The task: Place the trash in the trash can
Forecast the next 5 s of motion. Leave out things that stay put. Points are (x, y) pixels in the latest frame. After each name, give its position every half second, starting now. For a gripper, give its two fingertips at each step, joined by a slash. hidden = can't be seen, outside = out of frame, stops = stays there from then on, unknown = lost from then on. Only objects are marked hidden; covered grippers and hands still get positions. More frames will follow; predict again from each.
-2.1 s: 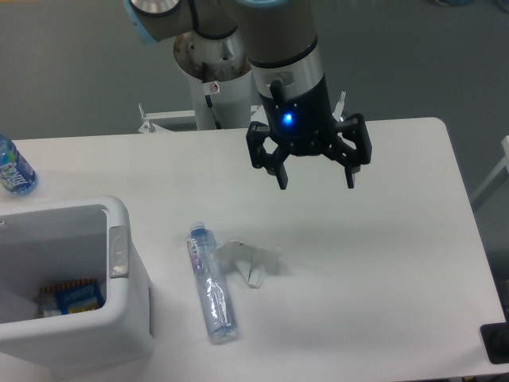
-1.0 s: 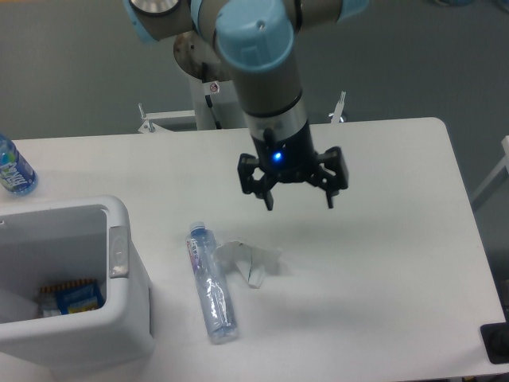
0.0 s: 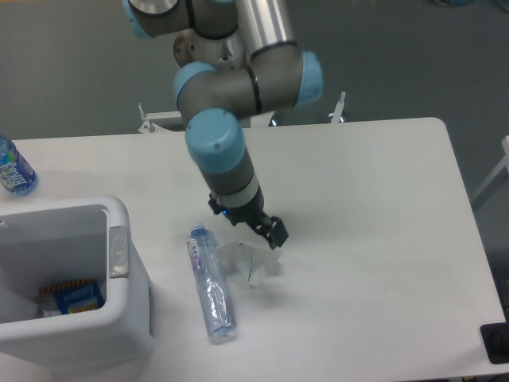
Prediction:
crumpled white wrapper: (250, 261) (250, 260) (258, 254) (272, 243) (269, 239) (271, 225) (222, 216) (147, 224) (78, 252) (76, 272) (81, 284)
gripper: (274, 246)/(239, 224) (264, 255)/(233, 231) (256, 249)/(247, 244) (251, 241)/(251, 241) (261, 216)/(261, 216) (267, 195)/(267, 195) (220, 184)/(220, 184) (146, 186)/(146, 186) (72, 219)/(72, 219) (57, 227)/(29, 219) (105, 230)/(29, 213)

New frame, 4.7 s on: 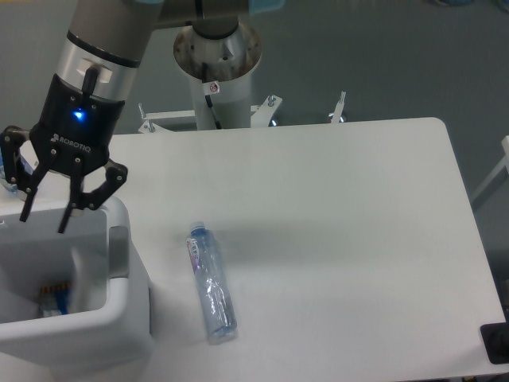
crumpled white wrapper: (84, 281) (80, 285) (76, 289) stops
gripper: (82, 228)/(10, 206) (151, 230)/(74, 225) (251, 223)/(184, 240) (285, 266)/(228, 286) (282, 280)/(232, 284) (265, 298)/(218, 301) (249, 310)/(204, 315) (245, 322)/(200, 331) (244, 320)/(201, 329) stops

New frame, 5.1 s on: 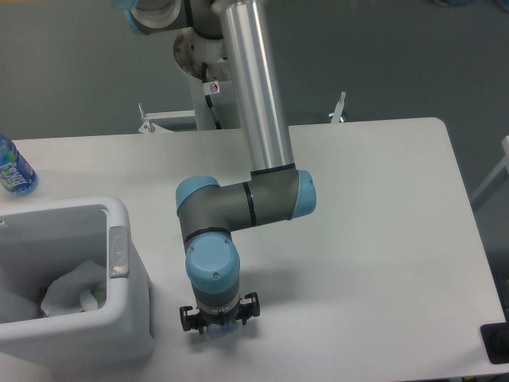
clear plastic bottle: (212, 284) (212, 284) (213, 285) (219, 287) (241, 295) (264, 303) (249, 290) (224, 270) (162, 261) (95, 271) (71, 292)
gripper: (243, 320)/(204, 329) (240, 322)/(209, 329) (241, 323)/(212, 329) (242, 323)/(215, 329) (242, 323)/(217, 328) (287, 342)/(254, 348) (330, 325)/(290, 339) (282, 305)/(238, 318) (212, 292)/(164, 303) (143, 306)/(92, 314) (111, 329)/(55, 337)

